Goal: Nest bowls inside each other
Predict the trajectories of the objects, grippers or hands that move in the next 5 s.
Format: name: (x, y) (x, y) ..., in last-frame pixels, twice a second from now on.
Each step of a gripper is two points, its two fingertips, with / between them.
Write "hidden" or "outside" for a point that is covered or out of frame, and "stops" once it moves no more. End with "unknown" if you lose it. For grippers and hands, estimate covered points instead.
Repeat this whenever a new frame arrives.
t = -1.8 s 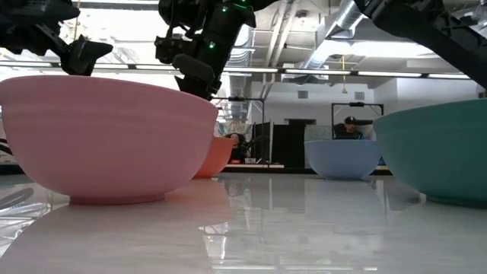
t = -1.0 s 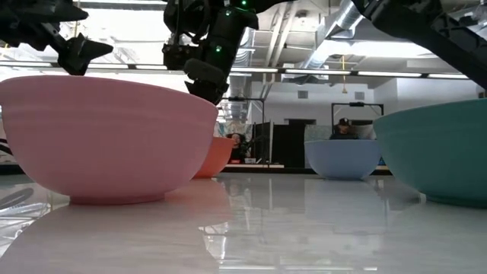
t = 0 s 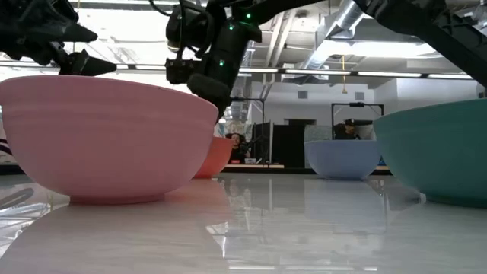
red-orange bowl: (200, 157) (198, 130) (189, 101) (151, 61) (139, 85) (132, 102) hidden hidden hidden hidden hidden
robot's left gripper: (117, 65)/(98, 37) (115, 66)/(96, 37) (116, 62)/(95, 35) (116, 57)/(94, 29) (116, 51)/(93, 21) (116, 51)/(93, 21) (116, 51)/(93, 21) (113, 49)/(91, 17) (89, 33)/(79, 4) (86, 38)/(79, 11) (84, 43)/(77, 17)
robot's right gripper: (189, 147)/(192, 146) (191, 148)/(192, 147) (171, 100)/(171, 100) (134, 52)/(135, 52) (121, 85)/(121, 85) (120, 108)/(121, 108) (118, 110)/(123, 108) (158, 75)/(163, 74) (273, 64)/(278, 66) (327, 89)/(333, 90) (327, 129)/(333, 129)

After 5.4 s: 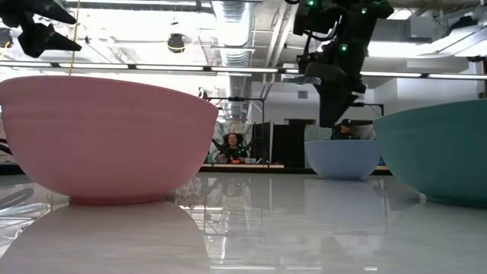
light blue bowl: (343, 159) (343, 159) (343, 157) (314, 126) (243, 76) (196, 81) (150, 87) (129, 92) (130, 97) hidden hidden
robot's left gripper: (81, 48)/(75, 23) (80, 50)/(74, 26) (81, 50)/(76, 27) (81, 50)/(76, 27) (82, 50)/(76, 29) (82, 49)/(76, 29) (82, 49)/(76, 28) (82, 49)/(76, 28) (82, 49)/(76, 29) (82, 49)/(76, 29) (78, 55)/(72, 34)
robot's right gripper: (319, 128)/(325, 128) (317, 138)/(323, 137) (331, 156)/(335, 155) (290, 128)/(290, 128) (230, 44)/(230, 44) (145, 64)/(146, 64) (123, 89)/(123, 89) (123, 94)/(123, 94) (127, 94)/(128, 94) (127, 93)/(128, 92) (124, 76)/(127, 75)

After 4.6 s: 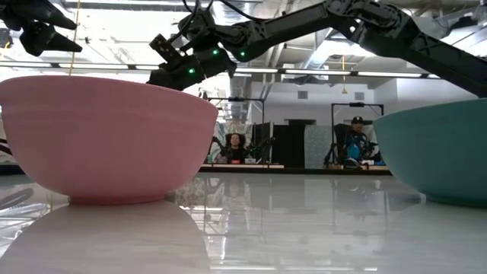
pink bowl: (108, 138) (108, 138) (108, 138) (108, 138) (108, 138) (108, 138) (108, 138) (117, 141) (130, 133) (124, 90) (129, 65)
robot's left gripper: (82, 49)/(76, 29) (77, 57)/(72, 36) (92, 64)/(98, 53) (105, 84)/(109, 83) (112, 97)/(112, 97) (121, 21)/(120, 18) outside outside (93, 6)/outside (86, 28)/(79, 6) (86, 31)/(81, 11)
robot's right gripper: (127, 93)/(129, 92) (126, 58)/(129, 57) (131, 3)/(134, 5) outside outside (177, 49)/(185, 60) (153, 116)/(167, 122) (166, 158)/(170, 158) (166, 134)/(166, 134) (139, 85)/(140, 85) (156, 66)/(156, 67)

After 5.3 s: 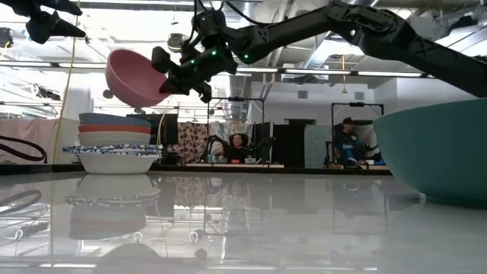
pink bowl: (139, 78) (135, 80) (128, 93) (121, 106) (115, 119) stops
teal bowl: (470, 151) (470, 151) (470, 151) (470, 151) (470, 151) (470, 151) (472, 151) (477, 151) (435, 151) (308, 141) (215, 111)
robot's left gripper: (86, 32)/(82, 12) (86, 34)/(82, 16) (86, 34)/(82, 16) (86, 35)/(82, 17) (82, 44)/(74, 25) (81, 44)/(72, 24) (81, 44)/(71, 24) (83, 43)/(74, 24) (82, 43)/(72, 24) (82, 43)/(72, 24) (85, 43)/(80, 25)
robot's right gripper: (159, 88)/(159, 88) (154, 91)/(154, 91) (150, 103)/(151, 103) (145, 93)/(153, 99) (166, 74)/(174, 80) (257, 68)/(267, 73) (374, 70)/(395, 77) (416, 130)/(441, 122) (393, 150)/(395, 149) (272, 143)/(272, 142) (189, 103)/(189, 103)

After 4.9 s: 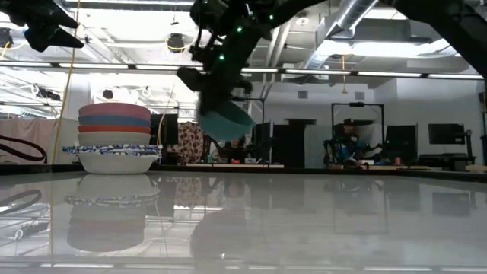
teal bowl: (225, 121) (174, 70) (162, 72) (149, 74) (138, 80) (132, 100) (118, 112) stops
robot's left gripper: (84, 43)/(78, 25) (87, 42)/(84, 26) (88, 42)/(85, 26) (87, 42)/(85, 26) (87, 42)/(85, 26) (87, 43)/(84, 26) (86, 43)/(82, 26) (61, 51)/(39, 23) outside outside outside
robot's right gripper: (198, 114)/(199, 114) (161, 67)/(161, 67) (148, 49)/(149, 49) (137, 68)/(137, 68) (132, 89)/(132, 89) (131, 91)/(133, 89) (116, 77)/(121, 73) (95, 33)/(95, 35) outside outside/(153, 11) outside/(146, 4)

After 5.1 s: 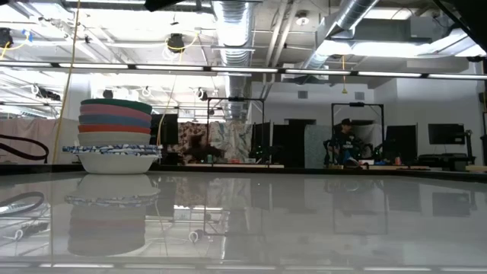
light orange bowl: hidden hidden (130, 42) (141, 52) (140, 55) (159, 46) (197, 45) (214, 34) (218, 43) (207, 47) (201, 47)
robot's left gripper: outside (50, 53)/(50, 53) (118, 17)/(118, 17) (122, 39)/(122, 39) (122, 39)/(122, 39) (146, 32)/(146, 32) (181, 35)/(181, 35) (195, 33)/(195, 33) (195, 37)/(195, 37) (181, 43)/(181, 43) (178, 44)/(178, 44)
robot's right gripper: outside/(146, 4) (167, 23)/(180, 28) (190, 14)/(203, 11) outside (164, 8)/(176, 8) (171, 1)/outside outside (245, 6)/outside (246, 15)/(259, 8) (212, 23)/(219, 19) (200, 21)/(208, 18)

